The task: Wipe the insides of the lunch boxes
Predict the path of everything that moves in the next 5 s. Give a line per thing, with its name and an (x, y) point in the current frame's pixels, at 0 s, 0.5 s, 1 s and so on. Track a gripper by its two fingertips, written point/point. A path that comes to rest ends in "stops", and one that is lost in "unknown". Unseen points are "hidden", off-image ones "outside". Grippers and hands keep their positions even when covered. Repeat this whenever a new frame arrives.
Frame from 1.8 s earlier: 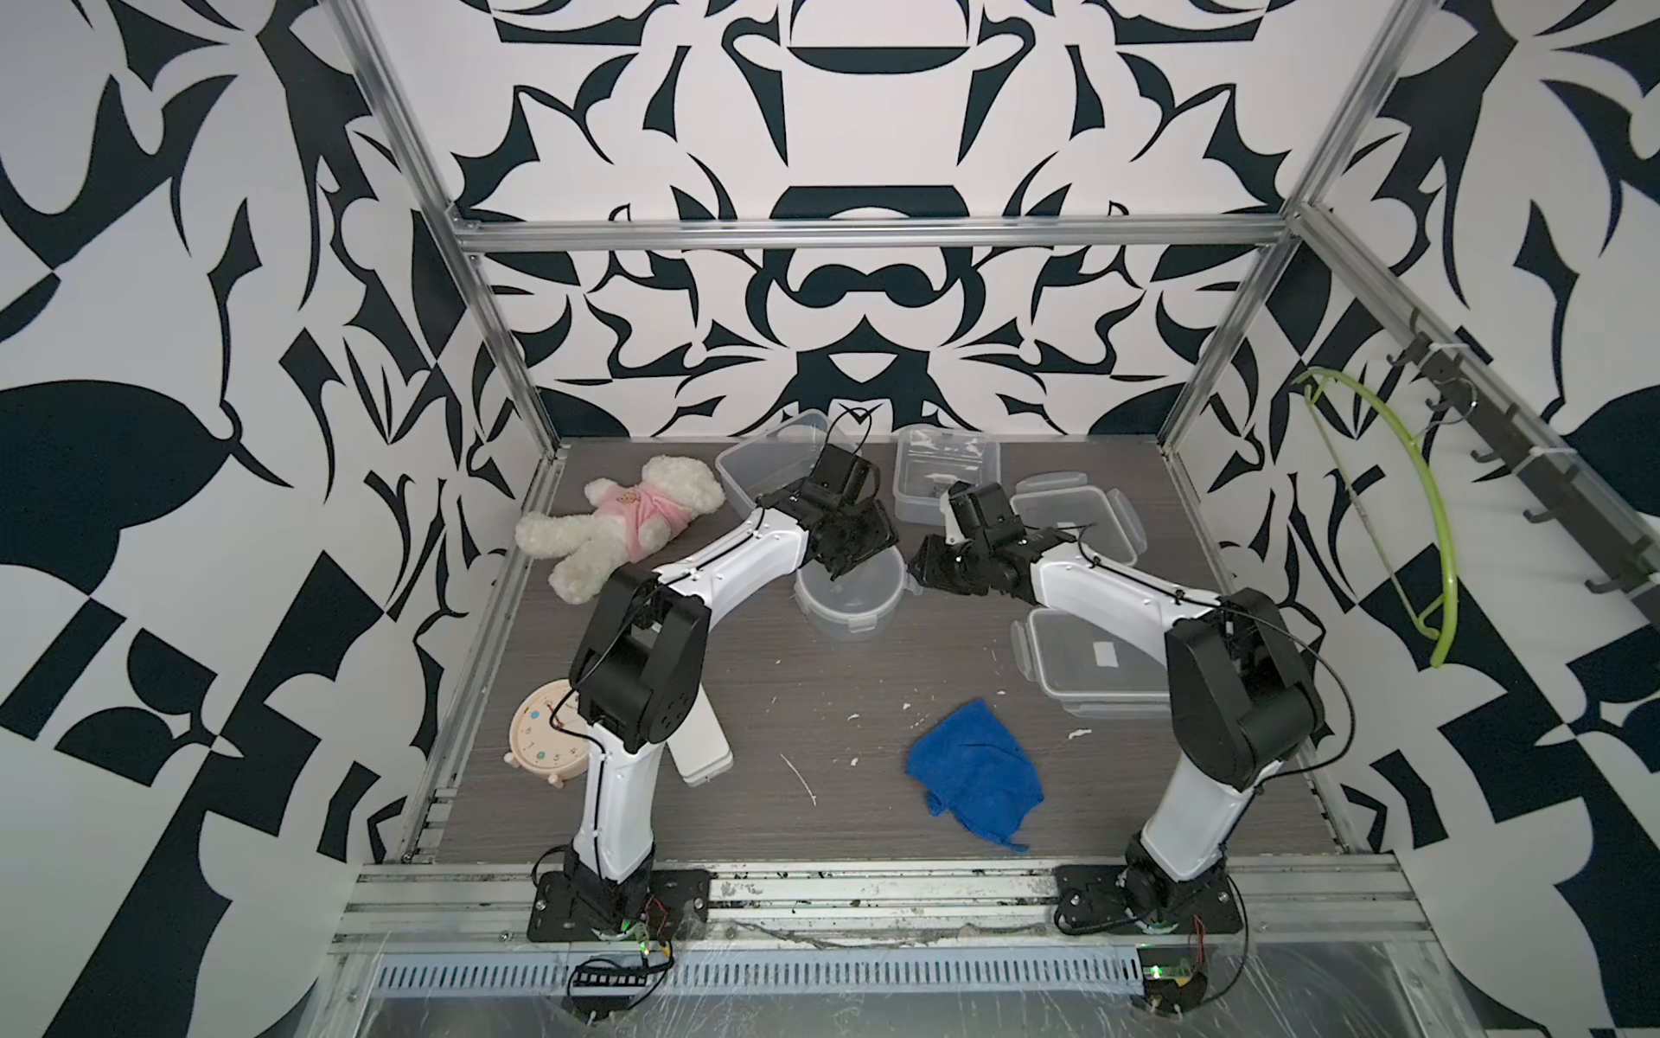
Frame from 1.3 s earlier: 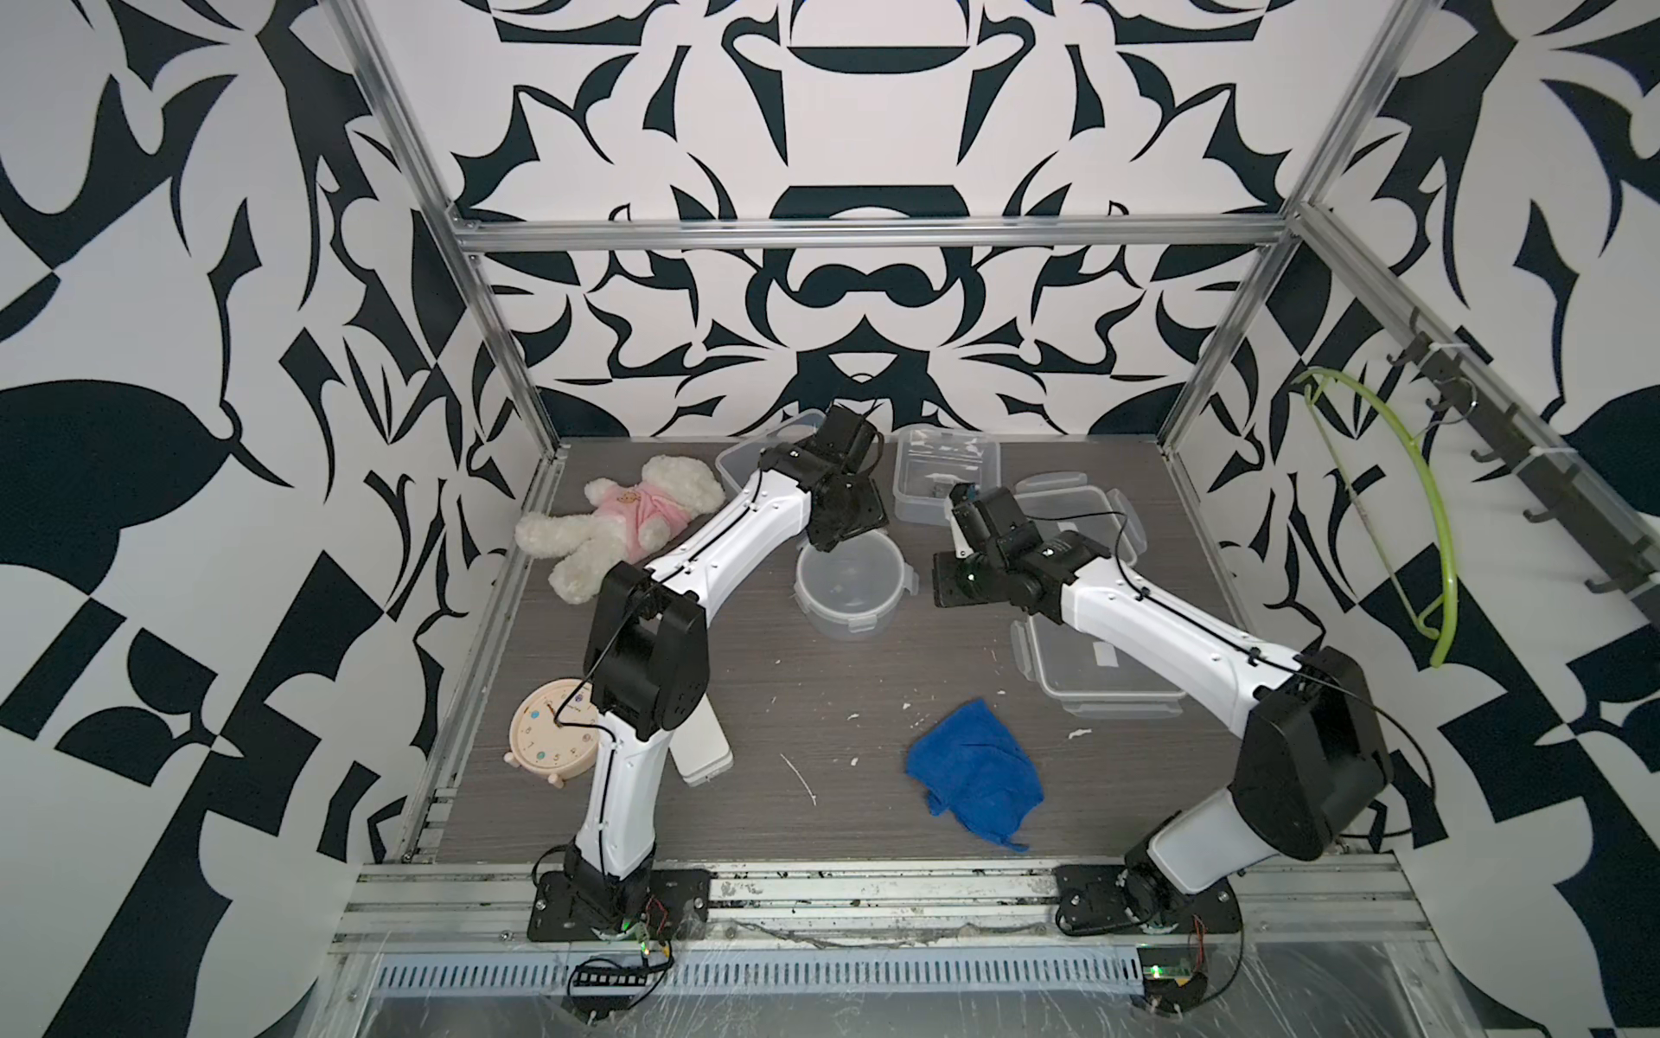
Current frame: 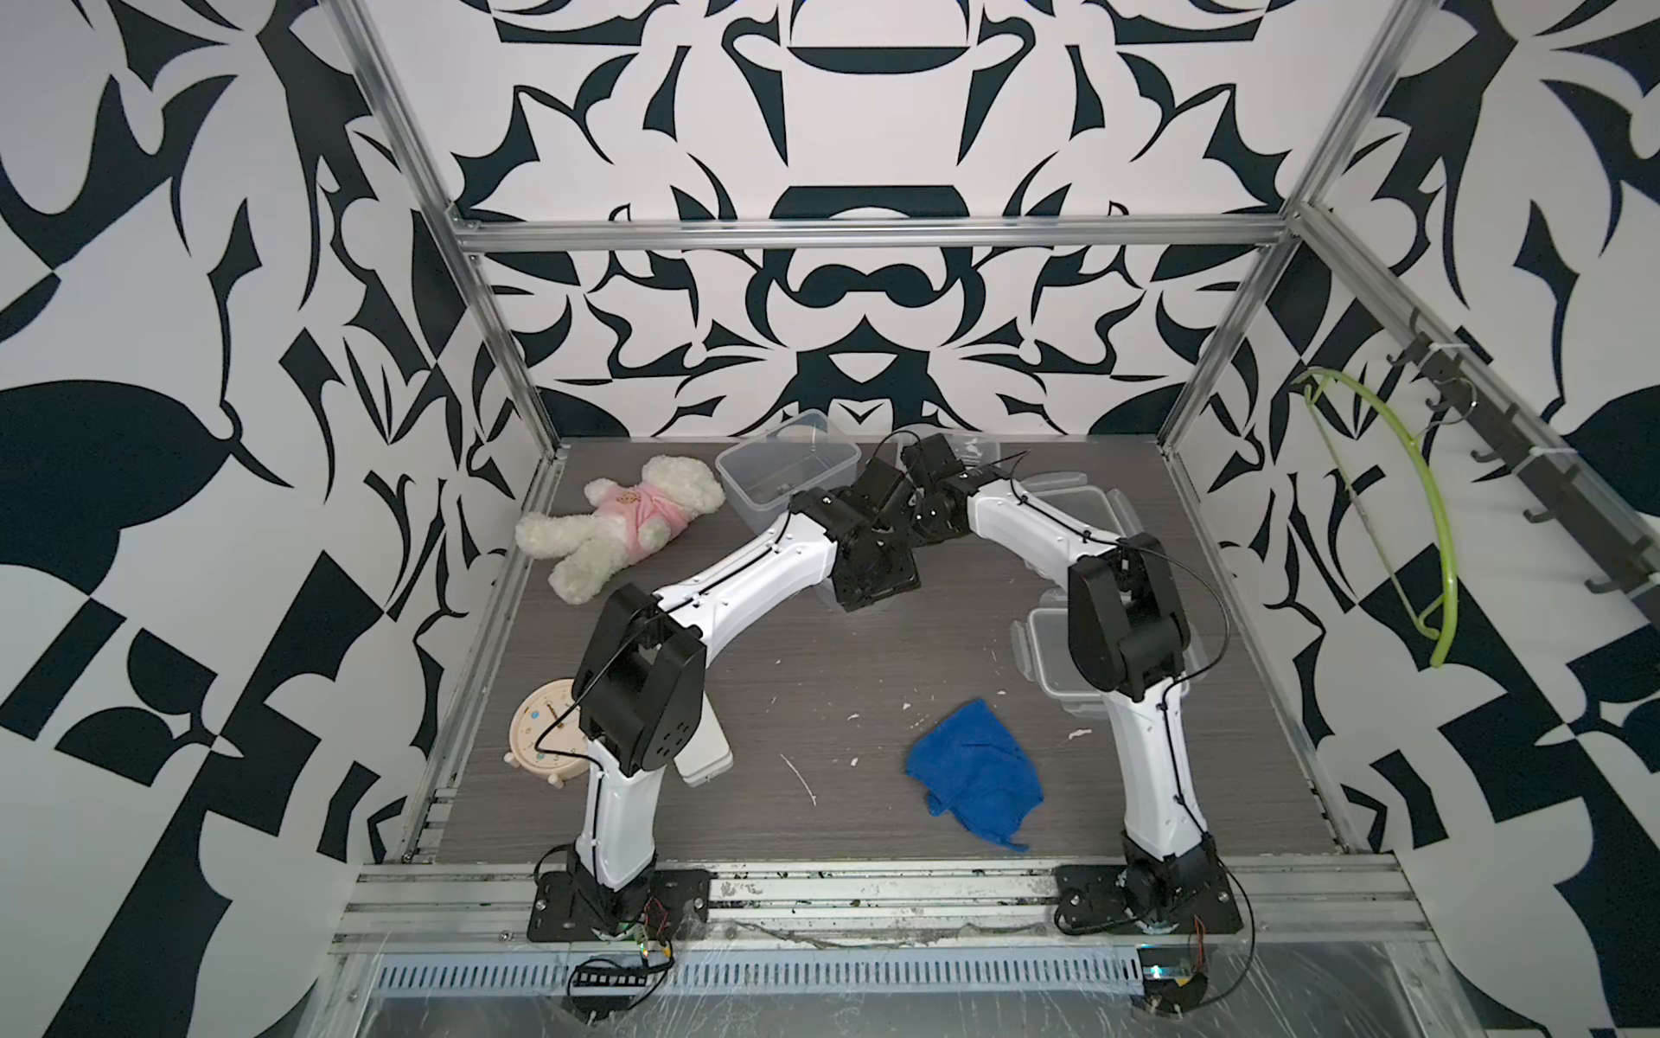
round clear plastic lunch box: (864, 558) (861, 560) (858, 562) (856, 563) (856, 563) (856, 563) (855, 561) (854, 558) (824, 570) (807, 596) (806, 602)
round clear lid with clips: (864, 548) (861, 549) (858, 551) (856, 553) (856, 553) (856, 553) (855, 551) (854, 548) (824, 560) (807, 586) (806, 590)
robot's left gripper: (872, 596)/(910, 583) (843, 519)/(880, 504) (856, 544)/(890, 531) (861, 540)/(894, 527) (869, 536)/(900, 522) (873, 536)/(903, 521) (861, 536)/(894, 523) (787, 520)/(823, 507) (819, 577)/(856, 564) (854, 566)/(892, 551) (795, 589)/(834, 572)
robot's right gripper: (911, 530)/(913, 530) (935, 550)/(961, 556) (915, 553)/(935, 566) (895, 560)/(905, 575) (899, 558)/(904, 569) (903, 565)/(908, 567) (924, 589)/(929, 590) (921, 528)/(924, 528) (854, 530)/(857, 530) (897, 519)/(916, 522) (869, 528)/(884, 540)

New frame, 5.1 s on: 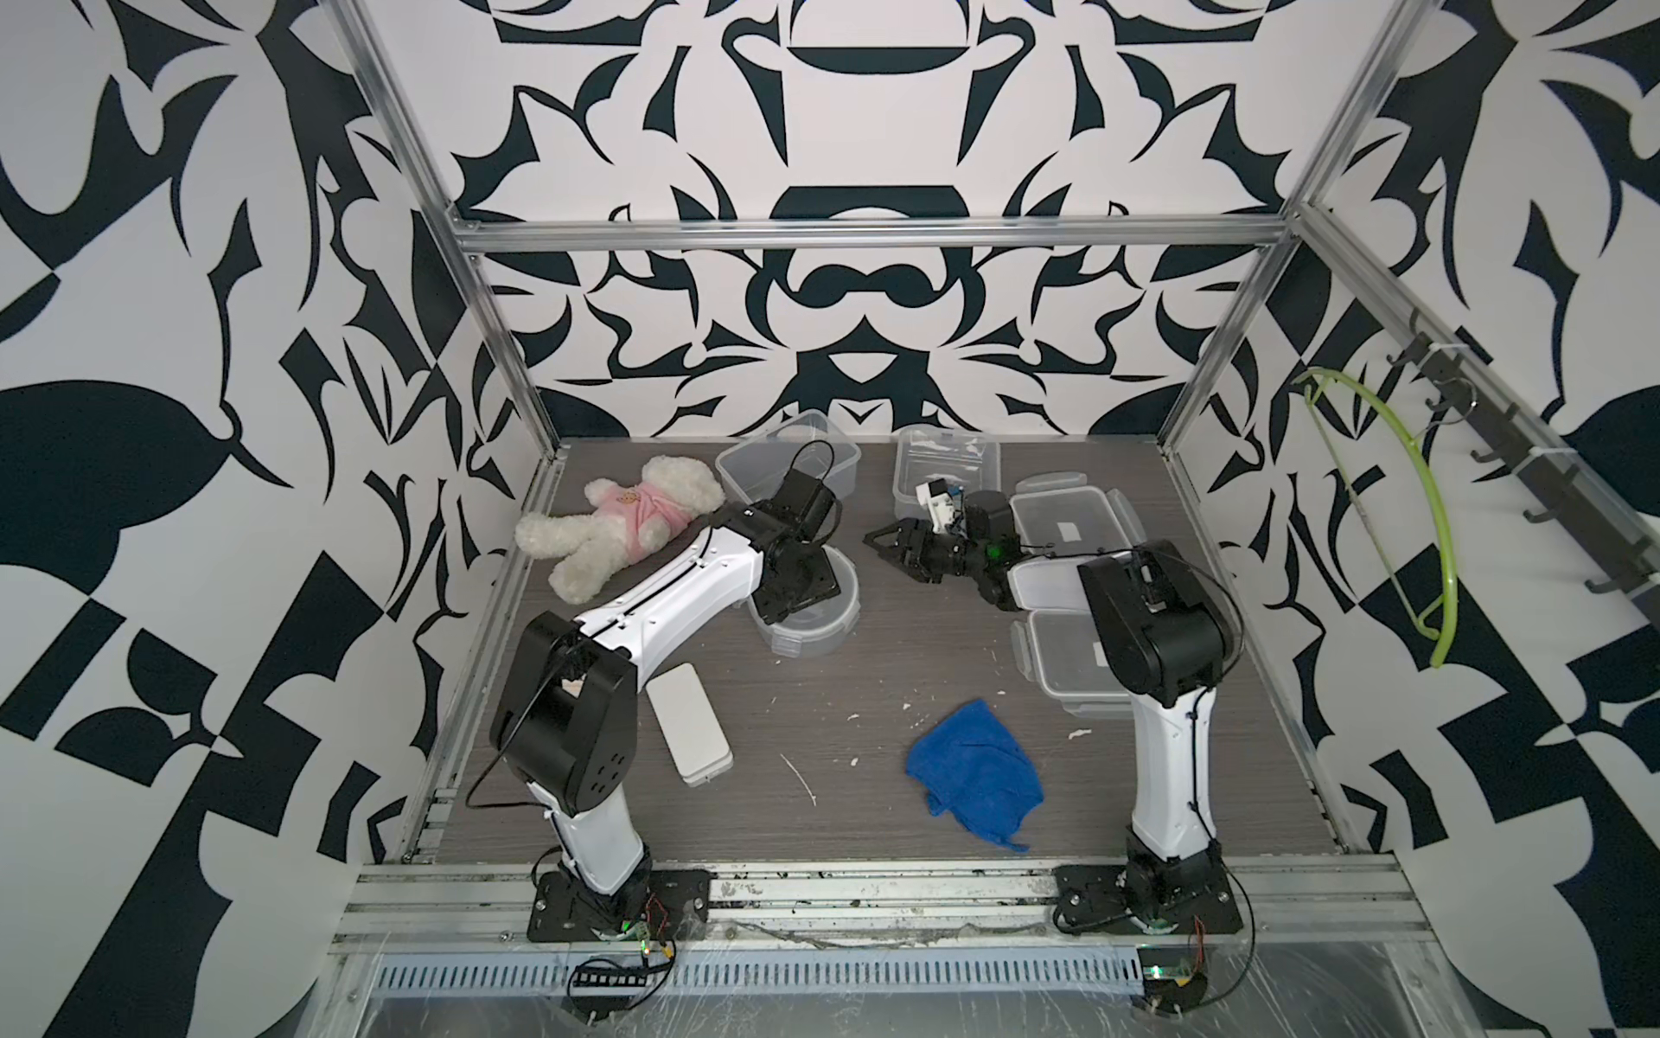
robot's left gripper: (789, 606)/(827, 590) (800, 601)/(835, 583) (817, 586)/(848, 567) (828, 578)/(857, 559) (833, 576)/(861, 558) (821, 570)/(853, 555) (727, 549)/(762, 528) (750, 591)/(784, 572) (776, 624)/(811, 604) (807, 572)/(845, 552) (829, 589)/(864, 572)
robot's right gripper: (865, 539)/(879, 552) (840, 549)/(846, 565) (843, 561)/(844, 573) (848, 562)/(850, 572) (861, 567)/(863, 567) (898, 575)/(901, 575) (837, 685)/(840, 684) (853, 651)/(855, 650) (930, 587)/(932, 587) (898, 569)/(915, 581) (888, 577)/(892, 593)

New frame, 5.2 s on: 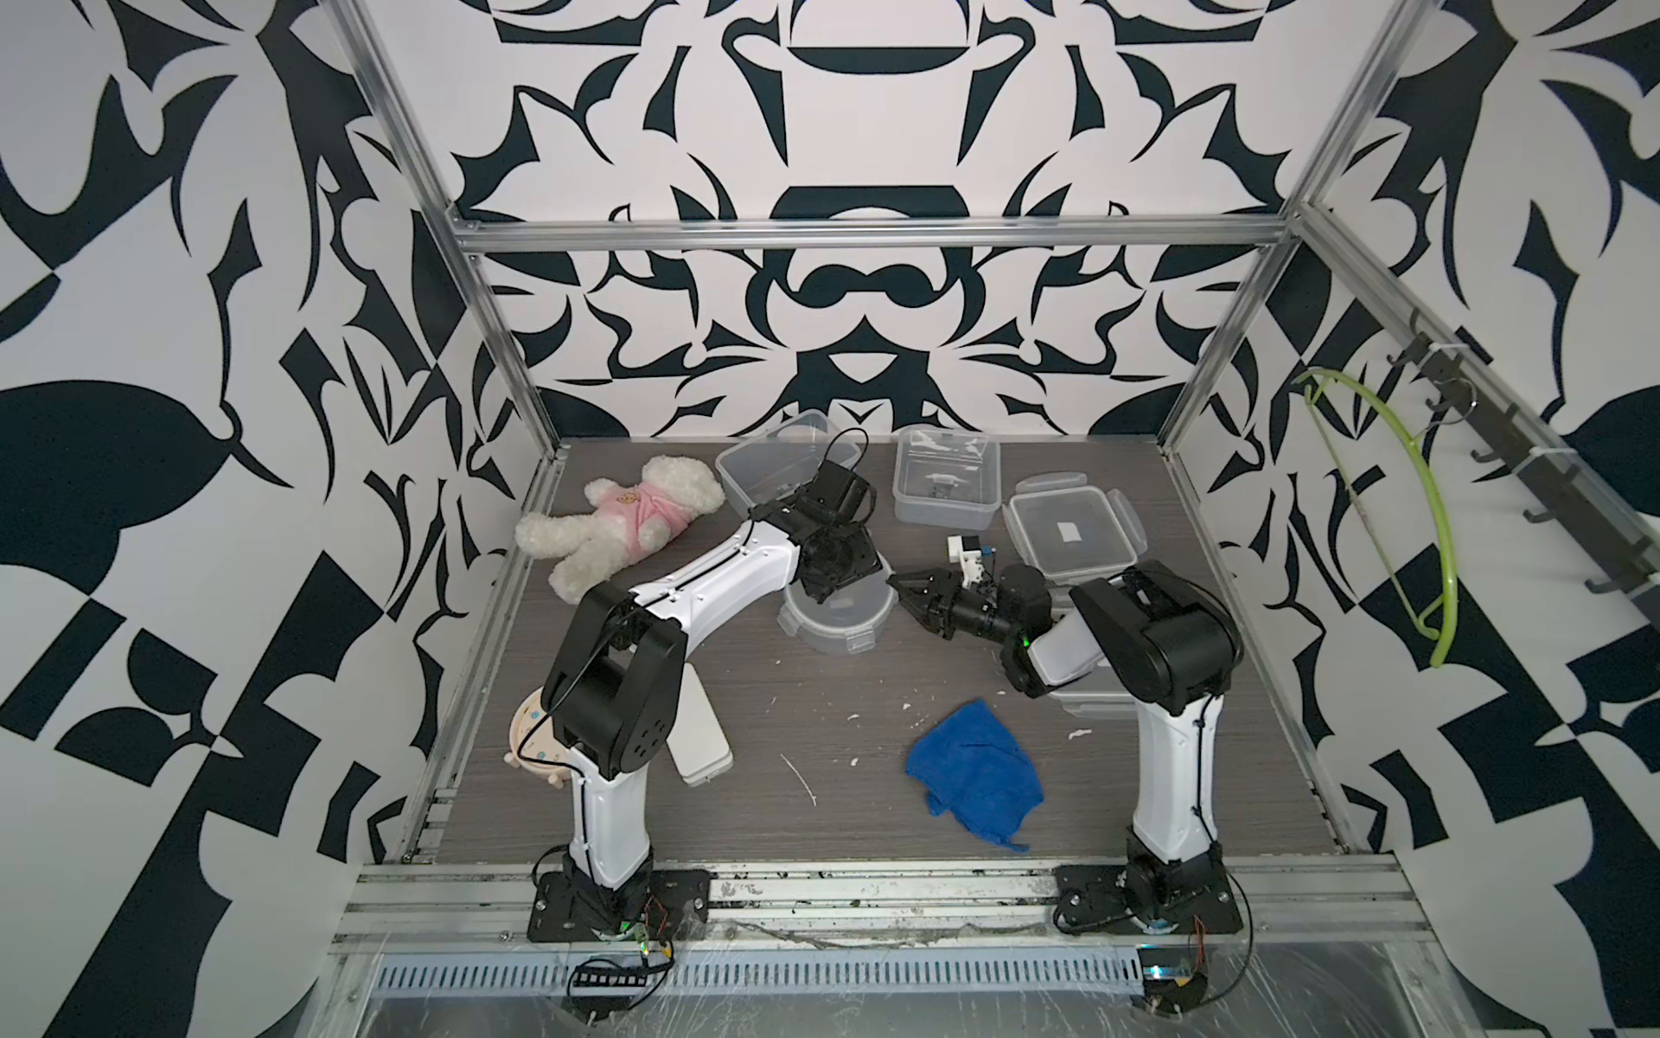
robot's left gripper: (840, 583)/(873, 566) (846, 583)/(878, 566) (862, 574)/(893, 557) (849, 582)/(883, 566) (830, 586)/(863, 569) (839, 580)/(870, 562) (840, 577)/(871, 560) (841, 577)/(871, 559) (827, 587)/(860, 570) (785, 605)/(819, 587) (793, 590)/(825, 571)
robot's right gripper: (889, 580)/(892, 592) (898, 582)/(904, 591) (898, 608)/(914, 611) (902, 587)/(919, 598) (886, 576)/(890, 592) (885, 568)/(888, 583) (884, 576)/(884, 580) (884, 572)/(885, 577) (881, 569)/(895, 580) (871, 581)/(884, 595) (858, 561)/(868, 576)

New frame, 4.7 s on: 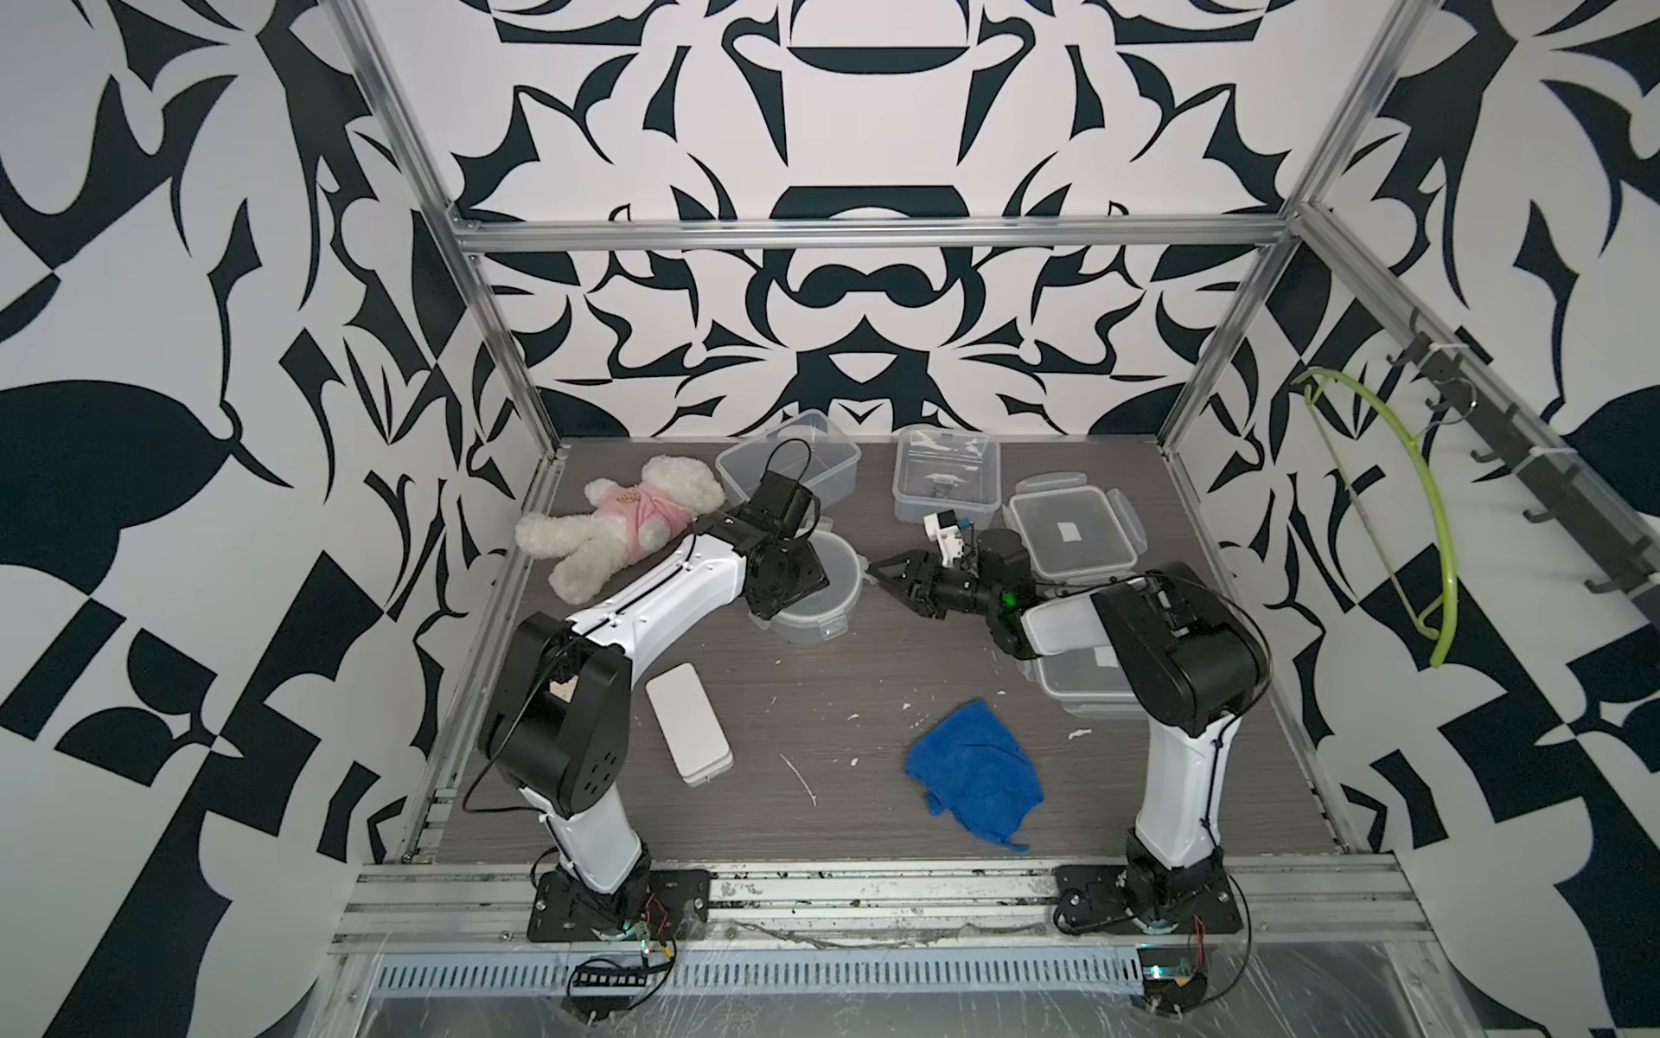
round clear lid with clips: (812, 576) (816, 565) (815, 559) (814, 558) (796, 554) (822, 580) (941, 600) (961, 609) stops
robot's left gripper: (785, 600)/(818, 581) (795, 589)/(826, 570) (797, 586)/(828, 568) (798, 585)/(829, 566) (771, 579)/(808, 556) (694, 547)/(737, 514) (727, 560)/(768, 532) (732, 564)/(770, 536) (734, 567)/(772, 539) (742, 577)/(780, 550) (747, 583)/(784, 555)
robot's right gripper: (870, 569)/(881, 584) (857, 564)/(864, 576) (860, 547)/(867, 554) (863, 546)/(864, 547) (840, 518)/(841, 518) (838, 556)/(840, 556) (984, 557)/(987, 556) (945, 604)/(948, 602) (921, 625)/(947, 613) (967, 745)/(1008, 732) (954, 768)/(986, 760)

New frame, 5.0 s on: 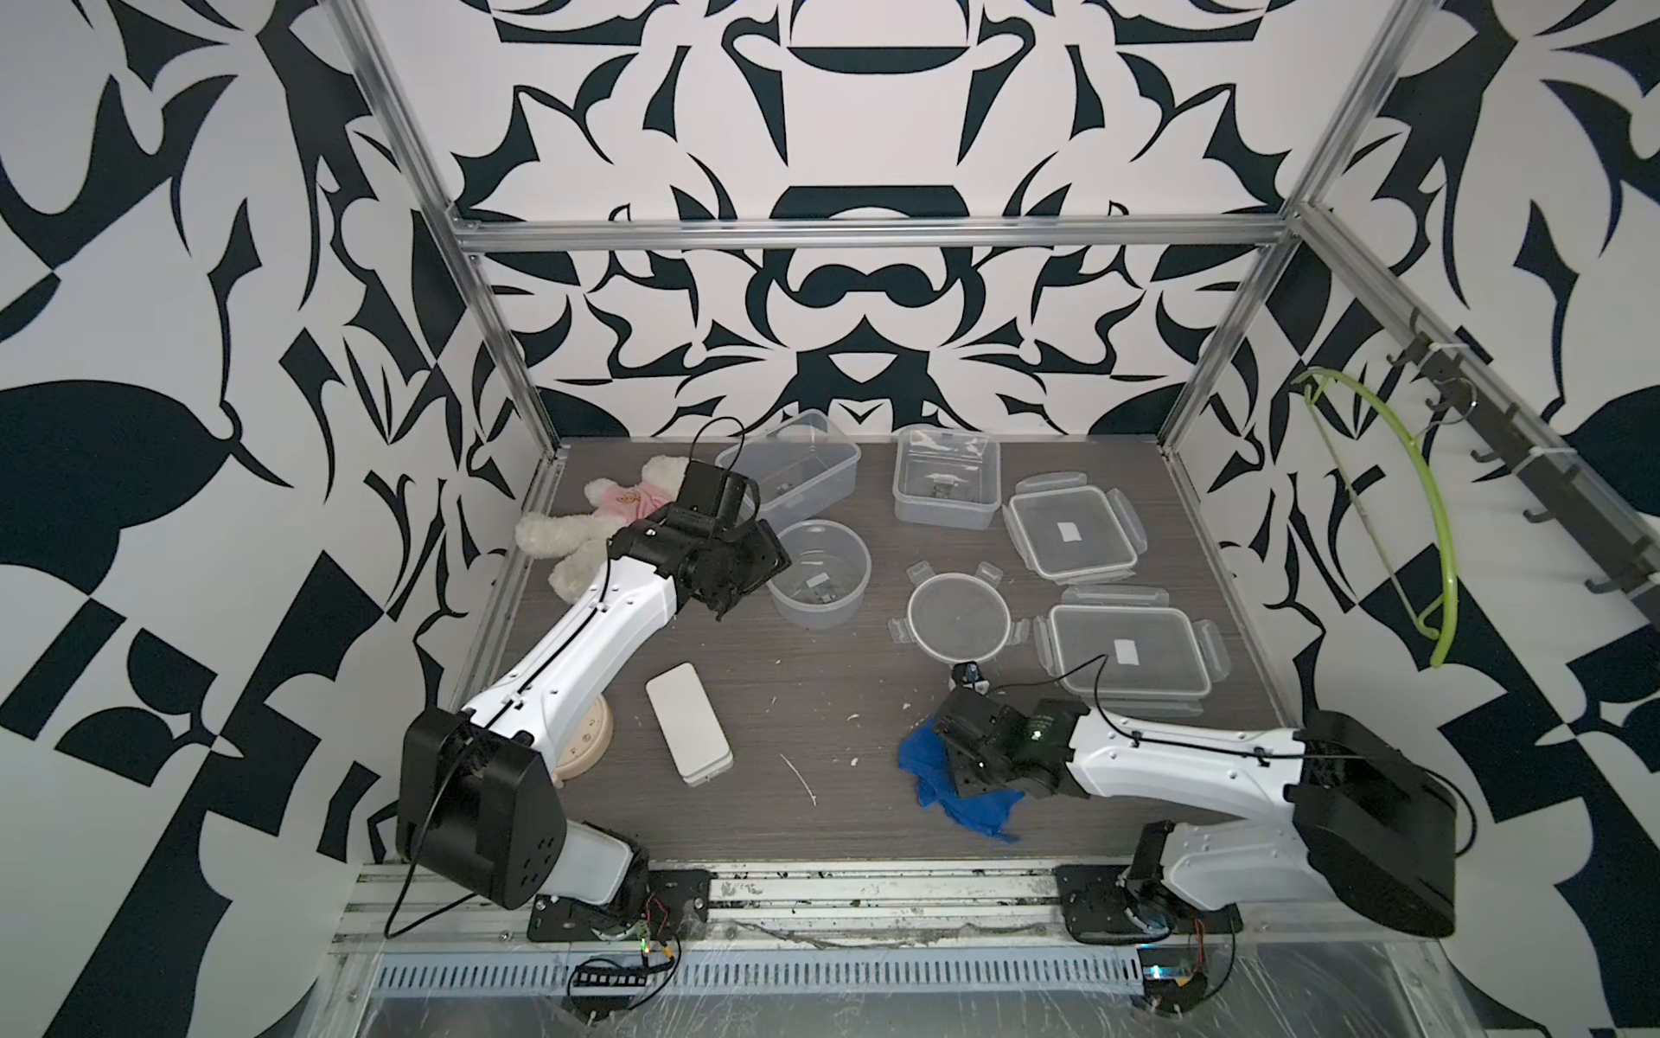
round clear plastic lunch box: (817, 573) (820, 573) (825, 568) (834, 582) (844, 597) (841, 579) (840, 594) (849, 620) (857, 611) stops
blue cloth: (962, 776) (918, 675) (827, 550) (831, 574) (834, 597) (831, 581) (832, 601) (843, 624) (864, 593) (852, 586) (848, 587)
robot's left gripper: (747, 583)/(784, 555) (750, 602)/(786, 578) (772, 584)/(783, 577) (778, 581)/(782, 579) (782, 601)/(786, 599) (782, 582)/(786, 580) (778, 577)/(786, 574) (789, 611)/(807, 605) (810, 642)/(827, 635) stops
robot's right gripper: (954, 768)/(986, 760) (920, 663)/(925, 662) (821, 539)/(826, 538) (794, 584)/(798, 583) (805, 610)/(808, 608) (806, 592)/(809, 591) (805, 594)/(809, 593) (822, 629)/(826, 629) (877, 576)/(882, 576) (838, 558)/(843, 558) (844, 543)/(848, 542)

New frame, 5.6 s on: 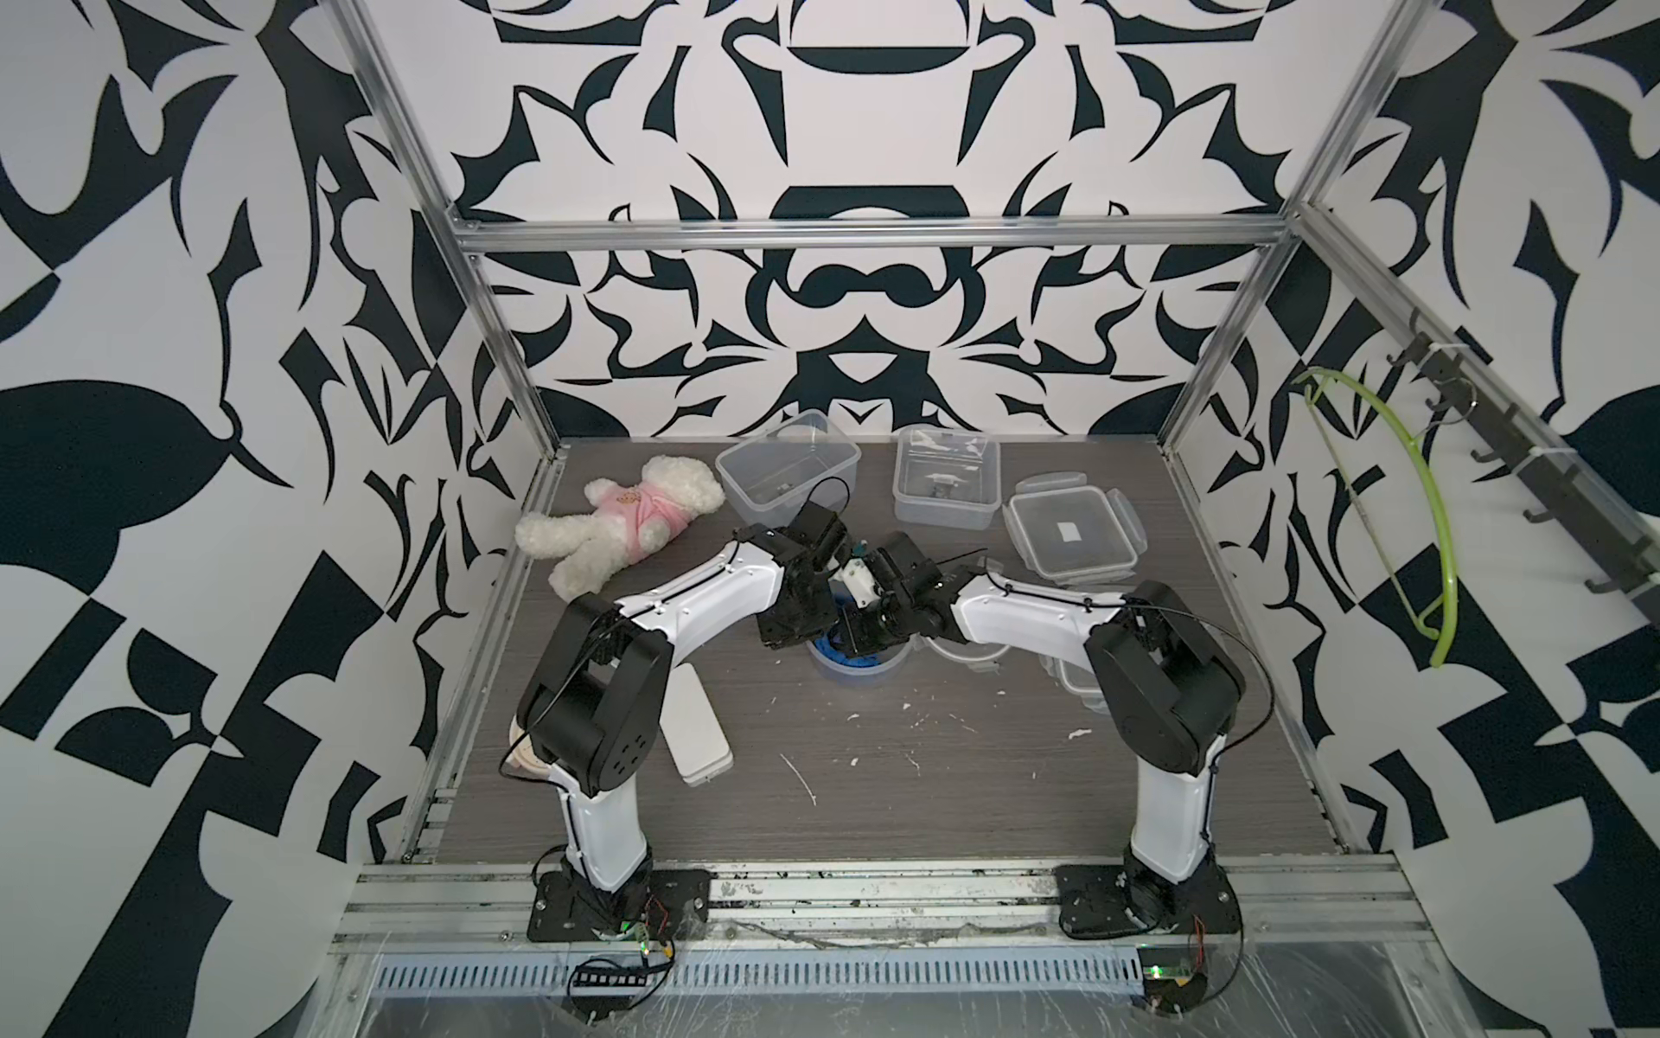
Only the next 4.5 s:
blue cloth: (853, 636) (861, 638) (869, 602) (847, 625) (845, 621) (853, 592) (846, 545) (853, 566) (855, 636) (856, 693)
robot's right gripper: (828, 643)/(831, 642) (877, 652)/(881, 650) (888, 587)/(893, 585) (817, 616)/(821, 615) (874, 651)/(878, 648) (857, 577)/(862, 576) (838, 533)/(842, 533) (857, 551)/(861, 549) (914, 635)/(919, 633) (831, 686)/(835, 683)

